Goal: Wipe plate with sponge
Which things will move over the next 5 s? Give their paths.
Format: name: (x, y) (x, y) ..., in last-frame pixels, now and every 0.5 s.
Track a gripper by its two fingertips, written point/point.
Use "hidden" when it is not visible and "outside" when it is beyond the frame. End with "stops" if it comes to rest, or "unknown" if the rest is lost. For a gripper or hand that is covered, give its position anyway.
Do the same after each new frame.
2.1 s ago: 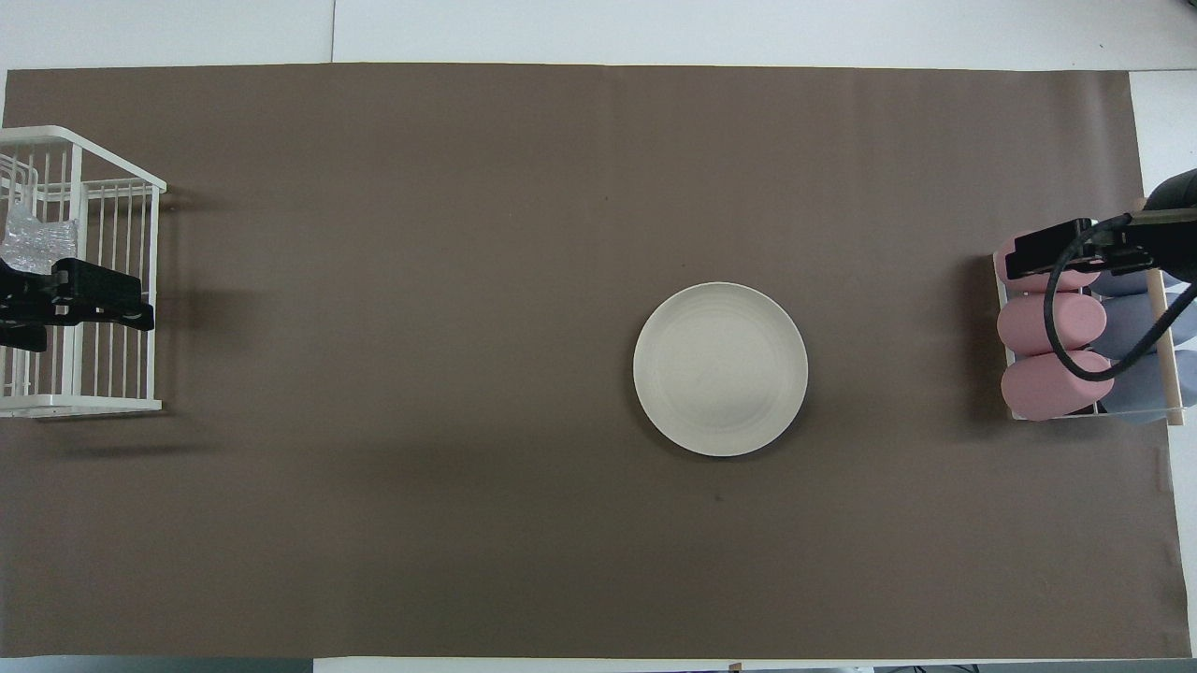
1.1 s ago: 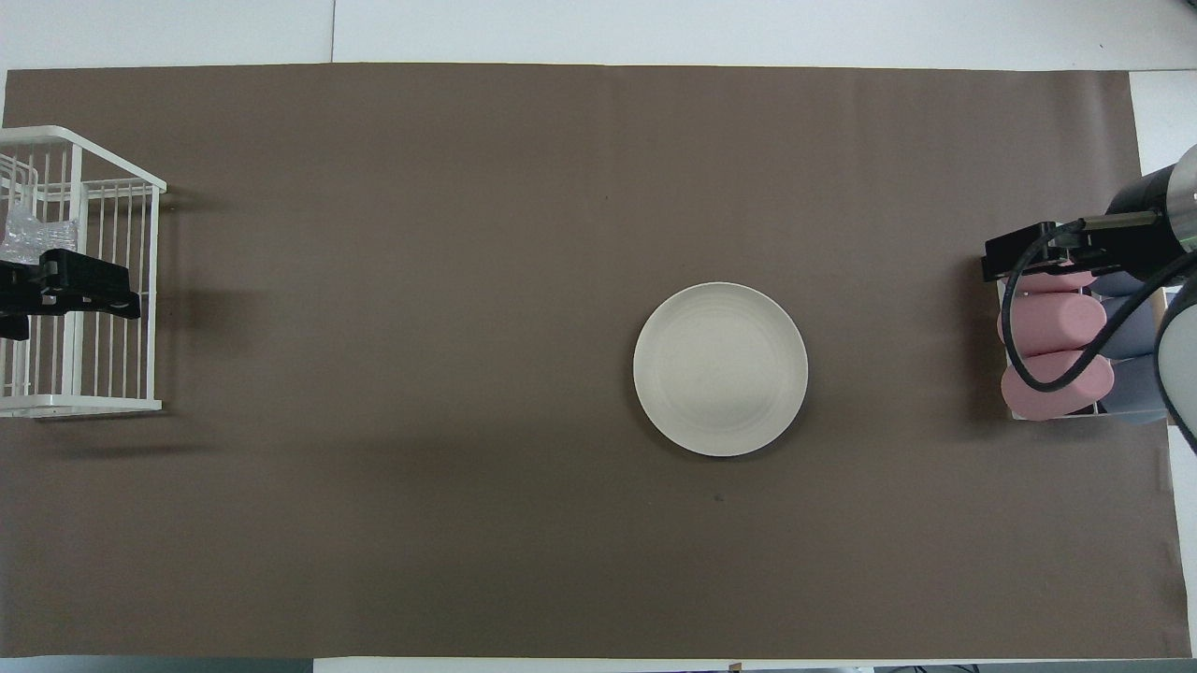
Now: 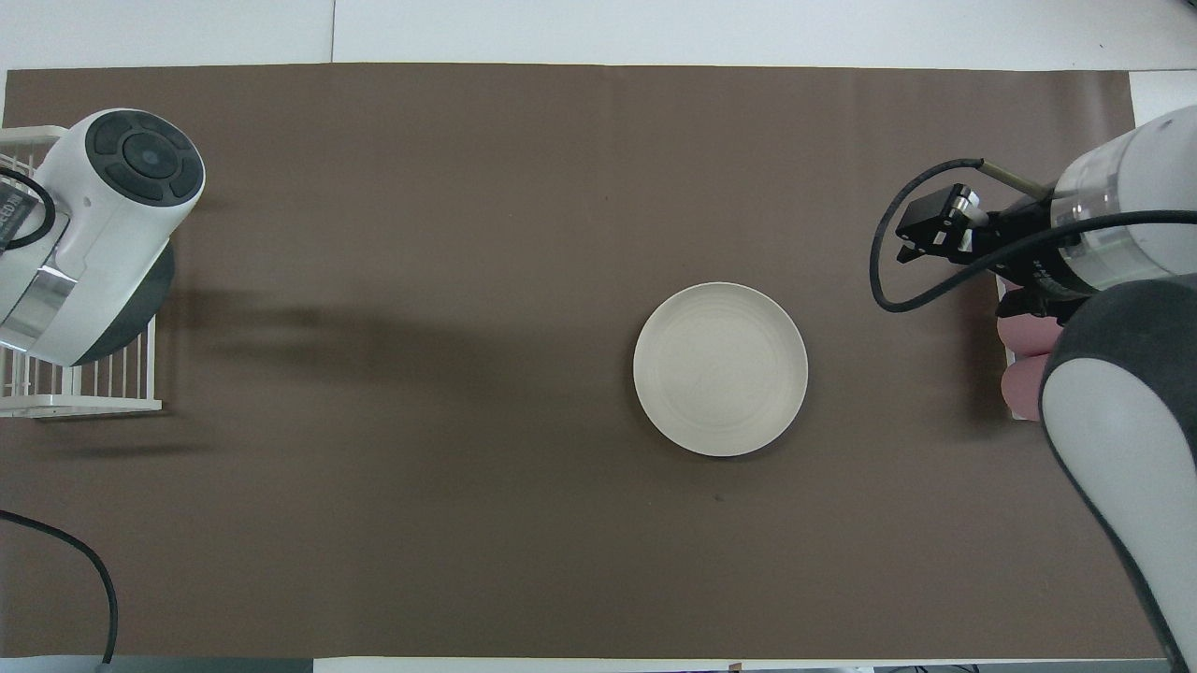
silver mesh sponge: hidden hidden hidden hidden hidden (91, 257) (196, 245) (306, 272) (411, 322) (484, 364) (511, 395)
robot's left gripper: (94, 250)/outside (97, 235)/outside (74, 237)/(18, 241) (48, 231)/(41, 231) (18, 217)/(11, 218) (116, 239)/(110, 241) (179, 221)/(176, 225) (285, 247)/(283, 251) (389, 301)/(389, 304) (464, 342)/(464, 345) (494, 369)/(494, 372)
robot's right gripper: (998, 301)/(906, 252) (922, 330)/(845, 260) (848, 341)/(785, 262) (784, 361)/(727, 280) (785, 361)/(728, 280) (786, 363)/(729, 281) (779, 368)/(722, 288) (765, 379)/(711, 296) (699, 404)/(656, 314) (599, 433)/(572, 337) (556, 432)/(534, 336)

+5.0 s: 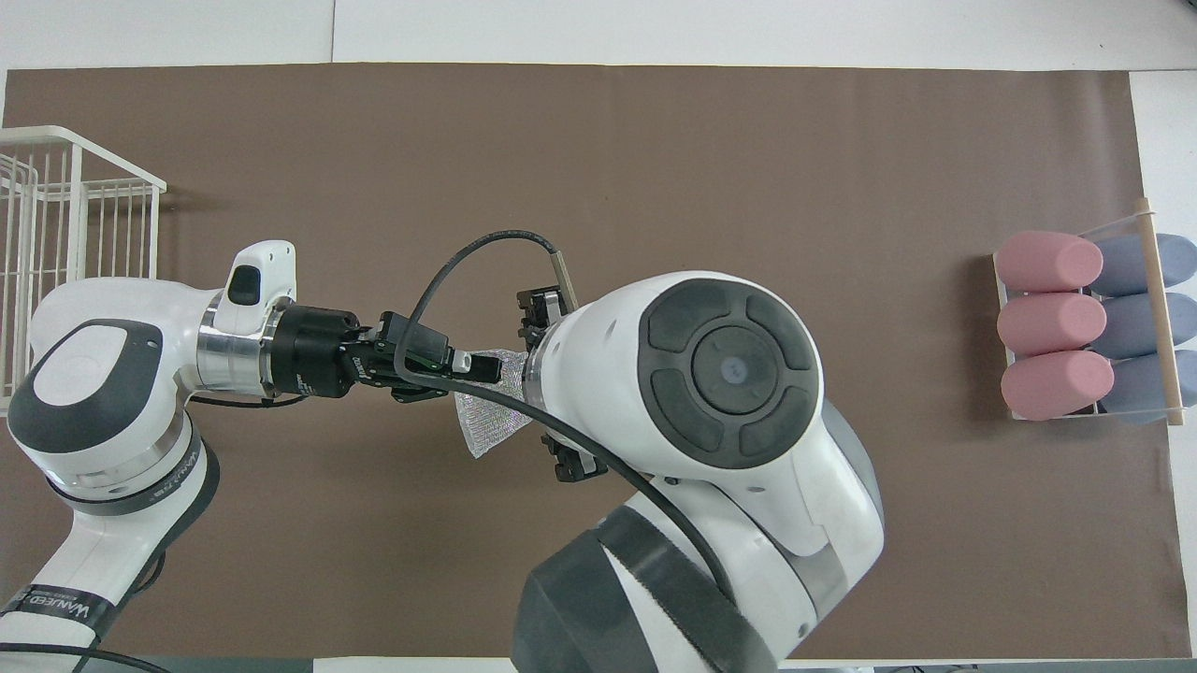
silver mesh sponge: (512, 396) (510, 397) (509, 399) (516, 400) (555, 394) (648, 373) (675, 388) (714, 380) (743, 373) (708, 387) (741, 370)
round white plate: hidden (720, 368) (720, 368) (720, 368) (720, 368) (720, 368) (720, 368) (725, 371) (752, 385) stops
robot's left gripper: (494, 369)/(495, 372) (493, 368)/(493, 371) (495, 372)/(495, 375) (497, 374)/(497, 381) (485, 362)/(487, 394) (484, 368)/(482, 399) (473, 386)/(451, 406) (430, 387)/(404, 403) (425, 385)/(396, 399) (409, 381)/(377, 394) (406, 375)/(374, 389)
robot's right gripper: (554, 431)/(532, 335) (544, 442)/(523, 350) (534, 409)/(526, 377) (532, 400)/(529, 387) (575, 390)/(572, 378) (669, 357)/(665, 347) (689, 382)/(685, 373) (737, 368)/(732, 360) (764, 362)/(758, 354) (707, 376)/(701, 368) (773, 345)/(768, 338)

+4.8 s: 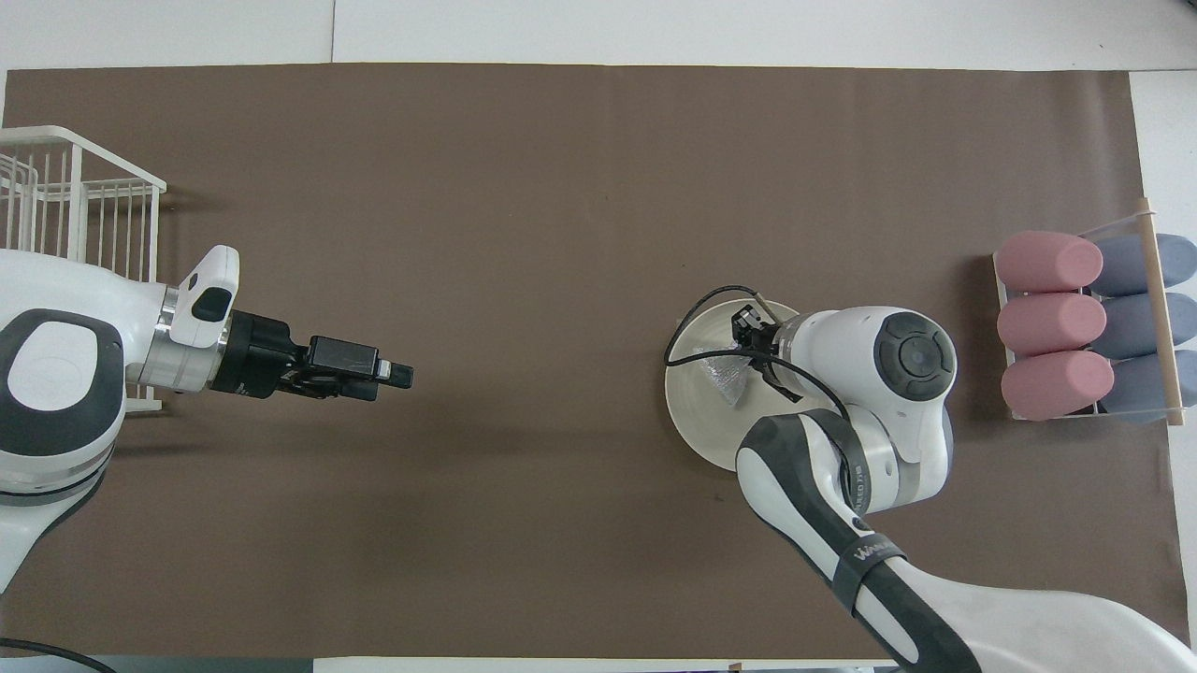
silver mesh sponge: (733, 374) (752, 365) (692, 390) (679, 372) (640, 381) (599, 429) (570, 428) stops
robot's left gripper: (407, 376)/(375, 389) (405, 375)/(373, 388) (404, 372)/(372, 385) (404, 372)/(372, 385) (411, 355)/(383, 372) (432, 353)/(425, 378) (460, 374)/(451, 404) (524, 401)/(507, 429) (544, 403)/(529, 430) (549, 420)/(548, 422) (550, 420)/(549, 422)
robot's right gripper: (747, 355)/(742, 348) (766, 348)/(760, 341) (702, 378)/(697, 371) (696, 361)/(692, 352) (659, 371)/(655, 360) (629, 422)/(624, 409) (600, 423)/(596, 410) (596, 423)/(592, 410) (596, 423)/(592, 410) (596, 423)/(593, 410) (613, 424)/(601, 394)

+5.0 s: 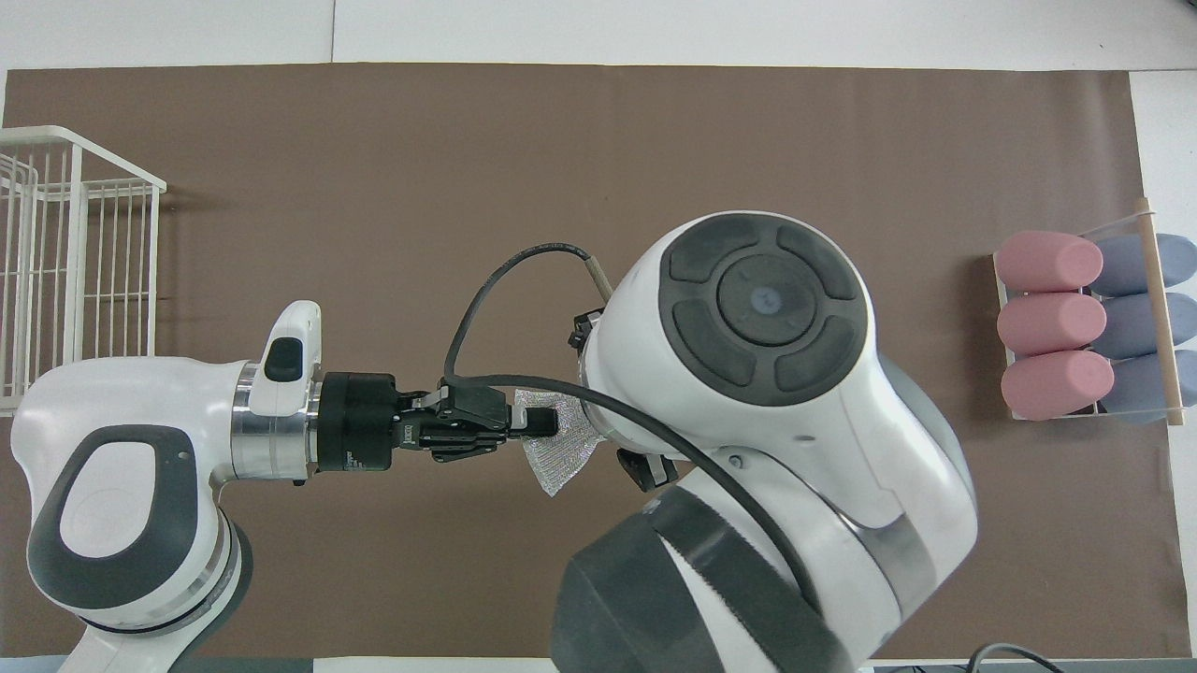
silver mesh sponge: (574, 432) (564, 408) (511, 421) (435, 430) (336, 430) (260, 436) hidden hidden hidden (53, 260) (54, 265)
robot's left gripper: (550, 420)/(549, 422) (534, 398)/(532, 400) (489, 413)/(486, 415) (419, 424)/(416, 425) (335, 412)/(331, 413) (217, 405)/(211, 406) (87, 356)/(81, 356) (14, 283)/(8, 282) (42, 239)/(37, 238) (60, 246)/(55, 246) (80, 248)/(38, 244)
robot's right gripper: (616, 425)/(602, 390) (719, 424)/(652, 347) (959, 330)/(862, 296) (1031, 305)/(934, 299) (1078, 307)/(984, 306) (1119, 289)/(1021, 286) (1126, 276)/(1026, 274) stops

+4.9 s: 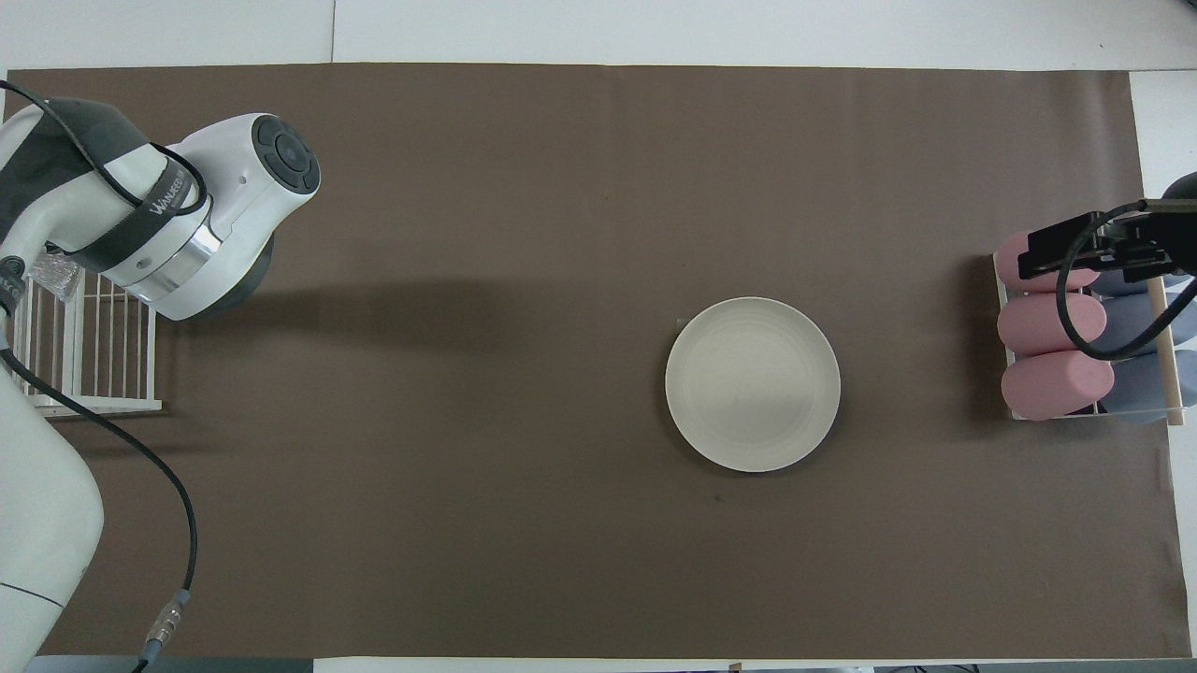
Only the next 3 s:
robot's left gripper: (70, 248)/(48, 246) (110, 248)/(16, 239) (112, 247)/(9, 245) (94, 261)/outside (74, 328)/outside (132, 339)/(29, 363) (123, 318)/(18, 342)

